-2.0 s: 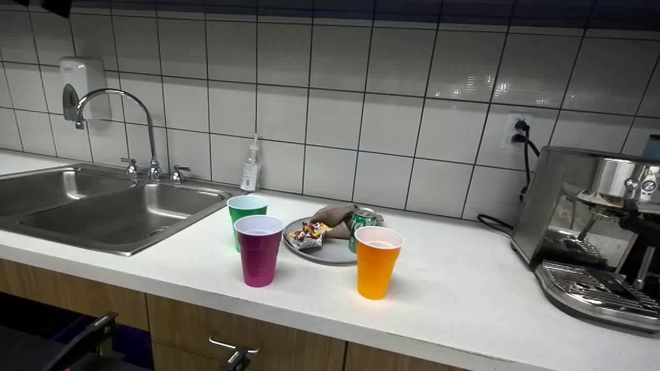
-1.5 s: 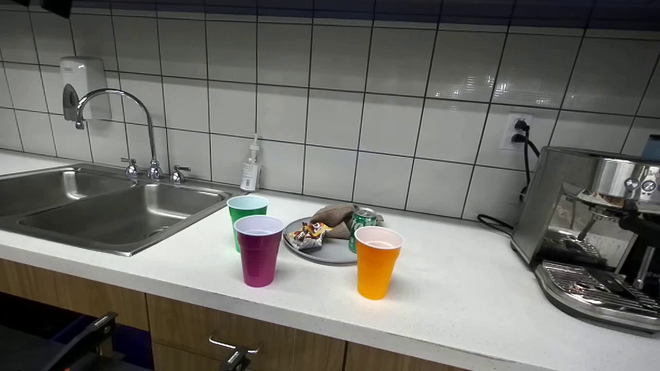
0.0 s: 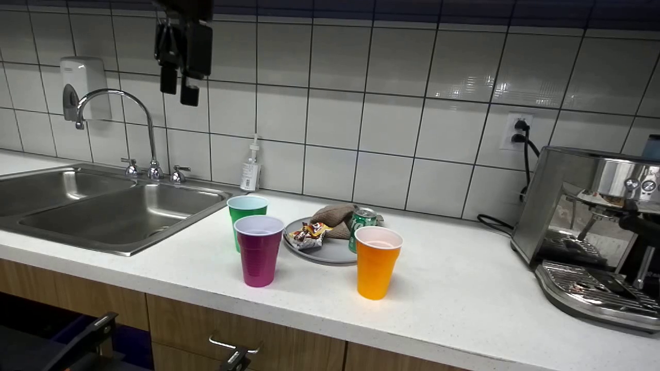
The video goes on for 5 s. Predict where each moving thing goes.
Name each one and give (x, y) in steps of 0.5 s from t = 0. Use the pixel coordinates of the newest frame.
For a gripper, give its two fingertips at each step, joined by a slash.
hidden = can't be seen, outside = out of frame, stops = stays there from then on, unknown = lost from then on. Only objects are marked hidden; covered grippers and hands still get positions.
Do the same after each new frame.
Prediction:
gripper: (193, 105)/(170, 94) (245, 133)/(222, 123) (292, 151)/(270, 139) (330, 170)/(310, 157) (356, 189)/(336, 176) (372, 203)/(352, 190) (380, 213)/(360, 200) (375, 220)/(356, 207) (374, 224)/(355, 212) stops

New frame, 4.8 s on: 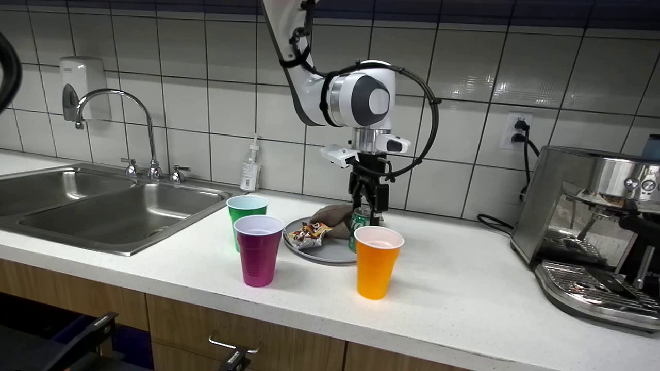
green soda can: (362, 232) (362, 232) (362, 232) (362, 232) (365, 230) (384, 224) (405, 222) (420, 226) (421, 236) (421, 241) (421, 242)
gripper: (375, 227)/(356, 214) (375, 227)/(357, 214) (375, 227)/(356, 215) (371, 228)/(359, 219) (371, 227)/(359, 219) (392, 218)/(380, 210) (418, 215)/(404, 206) (431, 224)/(417, 214) (430, 234)/(417, 224) (429, 238)/(417, 227) (435, 232)/(415, 217)

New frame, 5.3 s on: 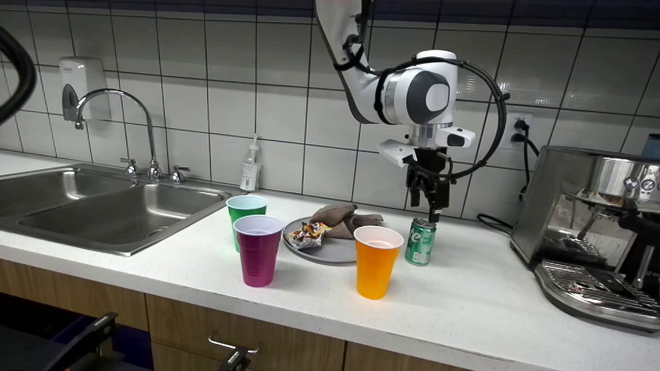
gripper: (435, 223)/(415, 209) (420, 209)/(400, 195) (397, 204)/(378, 191) (376, 206)/(356, 192) (364, 214)/(344, 200) (354, 222)/(334, 207) (348, 225)/(329, 210) (351, 231)/(331, 216) (352, 234)/(333, 219) (346, 233)/(338, 226) (343, 230)/(341, 228)

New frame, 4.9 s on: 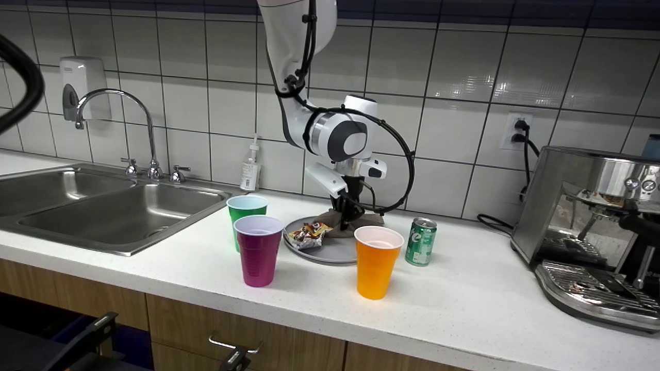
brown cloth: (345, 223) (346, 222) (348, 212) (342, 203) (325, 199) (306, 198) (290, 201) (285, 205) stops
gripper: (343, 230)/(341, 228) (344, 228)/(342, 226) (348, 213)/(346, 211) (342, 201)/(340, 200) (326, 195)/(324, 194) (304, 194)/(302, 192) (287, 200)/(284, 198) (280, 204)/(277, 202) (286, 207)/(270, 197) (294, 199)/(271, 186) (311, 198)/(287, 185)

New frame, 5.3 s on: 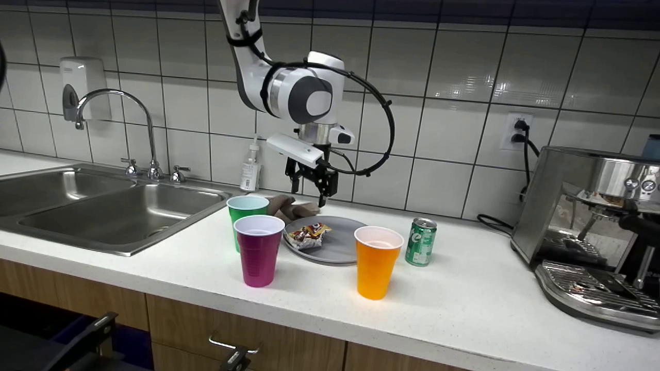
crumpled snack wrapper: (308, 235) (308, 235) (308, 235) (308, 235) (308, 236) (308, 236) (308, 236) (307, 235) (307, 234) (310, 229) (322, 219)
gripper: (321, 206)/(295, 193) (324, 215)/(297, 204) (322, 221)/(294, 211) (320, 225)/(291, 215) (319, 228)/(290, 217) (319, 231)/(290, 221) (315, 233)/(292, 225) (306, 233)/(300, 230) (304, 232)/(304, 232) (307, 228)/(307, 228) (319, 217)/(319, 217)

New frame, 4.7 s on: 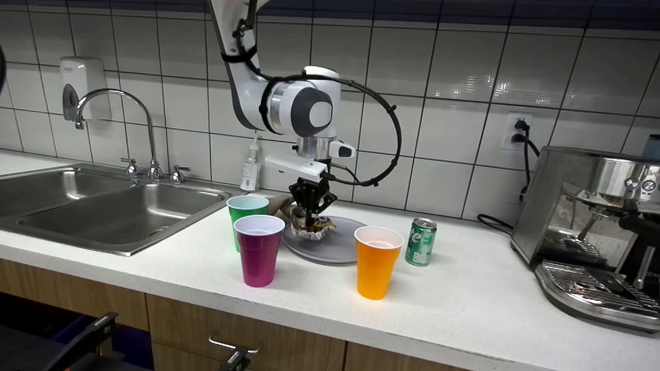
crumpled snack wrapper: (311, 227) (327, 215) (347, 212) (368, 210) (382, 214) (394, 220) (395, 225) stops
gripper: (310, 225)/(310, 225) (325, 213)/(325, 213) (346, 206)/(346, 206) (367, 207)/(367, 207) (387, 212)/(386, 212) (395, 219)/(395, 219) (398, 220)/(394, 217) (401, 220)/(385, 211) (396, 215)/(373, 203) (379, 210)/(354, 199) (359, 202)/(330, 192)

